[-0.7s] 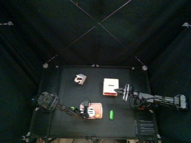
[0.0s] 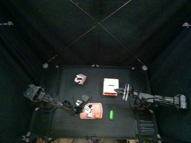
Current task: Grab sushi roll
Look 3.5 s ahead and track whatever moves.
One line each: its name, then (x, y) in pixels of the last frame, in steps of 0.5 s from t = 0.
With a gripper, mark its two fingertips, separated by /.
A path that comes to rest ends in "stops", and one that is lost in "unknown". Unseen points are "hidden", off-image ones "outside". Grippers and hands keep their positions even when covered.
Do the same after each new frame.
left gripper: (84, 102)/(91, 106) (85, 103)/(91, 108) (86, 104)/(91, 109) (86, 106)/(92, 110) (86, 108)/(93, 110) (87, 108)/(93, 111) stops

